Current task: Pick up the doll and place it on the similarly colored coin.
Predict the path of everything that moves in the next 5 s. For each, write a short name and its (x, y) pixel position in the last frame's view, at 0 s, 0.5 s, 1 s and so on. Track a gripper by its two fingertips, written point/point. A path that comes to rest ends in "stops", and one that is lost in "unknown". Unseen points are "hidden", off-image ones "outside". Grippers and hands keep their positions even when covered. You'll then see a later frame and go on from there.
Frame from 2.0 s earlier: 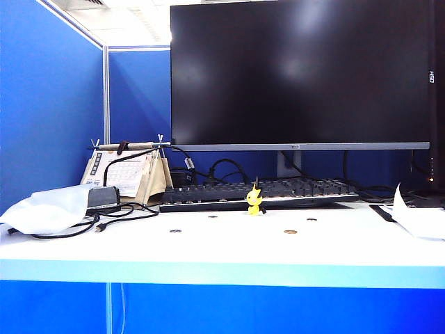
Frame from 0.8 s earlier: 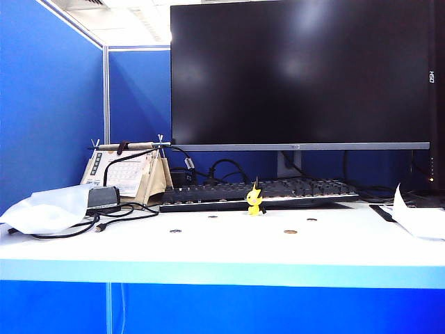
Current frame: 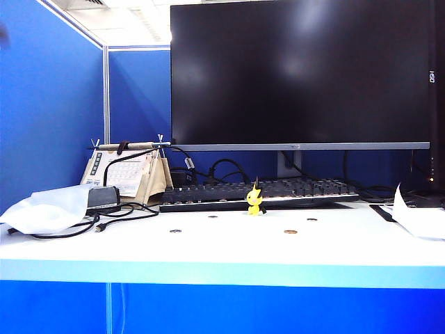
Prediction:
robot's left gripper: outside/(2, 38) outside/(23, 60) (15, 92)/(73, 77) (20, 80)/(78, 63) (6, 102)/(67, 84) (5, 103)/(67, 83) (4, 104)/(67, 83) (4, 104)/(67, 83) (4, 104)/(67, 84) stops
robot's right gripper: outside outside outside (373, 59)/(426, 86) (287, 113)/(330, 116) (257, 163)/(296, 166) (233, 178)/(268, 181) (231, 189)/(265, 191) (237, 203)/(272, 204) (239, 200)/(272, 201) (246, 199)/(263, 199)

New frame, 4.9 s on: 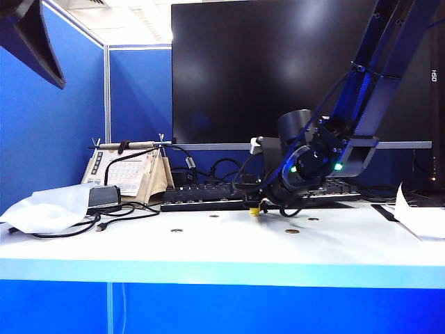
yellow Pichu doll: (255, 200) (256, 199) (254, 187) (260, 173) (281, 180) (298, 194) (297, 203) (291, 205) (292, 211) (292, 217) (292, 219)
robot's left gripper: (3, 106)/(66, 86) (2, 107)/(65, 87) (2, 107)/(65, 87) outside/(64, 84) outside/(57, 82) outside/(62, 88) outside/(61, 92) (3, 109)/(67, 91) (5, 107)/(68, 89) stops
robot's right gripper: (245, 201)/(265, 201) (246, 199)/(260, 200) (247, 194)/(257, 194) (248, 170)/(258, 171) (268, 171)/(279, 172) (289, 200)/(301, 201) (283, 205)/(295, 207) (279, 202)/(291, 202) (280, 212)/(291, 211) (278, 216)/(294, 214) (279, 229)/(302, 225)

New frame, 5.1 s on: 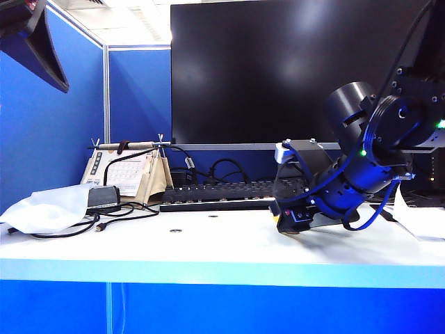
yellow Pichu doll: (291, 219) (291, 219) (288, 219) (292, 219) (288, 220) (286, 221) (285, 221) (281, 221) (271, 221) (280, 219) (293, 222)
robot's left gripper: (7, 108)/(70, 89) (7, 108)/(70, 89) (9, 118)/(72, 98) (8, 121)/(71, 101) (11, 117)/(73, 97) (23, 100)/(83, 77) (20, 105)/(80, 83) stops
robot's right gripper: (279, 230)/(302, 226) (271, 199)/(299, 201) (269, 211)/(300, 223) (269, 204)/(299, 217) (262, 204)/(292, 218) (267, 210)/(305, 225) (269, 214)/(304, 228) (267, 222)/(281, 229) (277, 212)/(280, 214) (291, 220)/(293, 221) (282, 217)/(313, 226)

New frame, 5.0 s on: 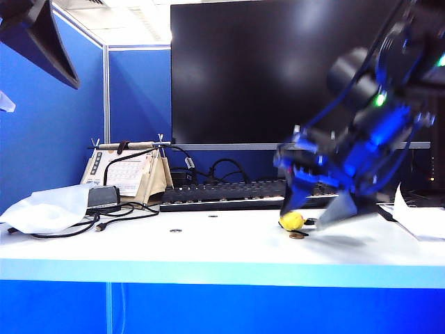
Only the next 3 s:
robot's left gripper: (21, 107)/(81, 85) outside/(43, 45) outside outside outside outside outside
robot's right gripper: (282, 217)/(313, 226) (362, 81)/(396, 92) outside outside outside stops

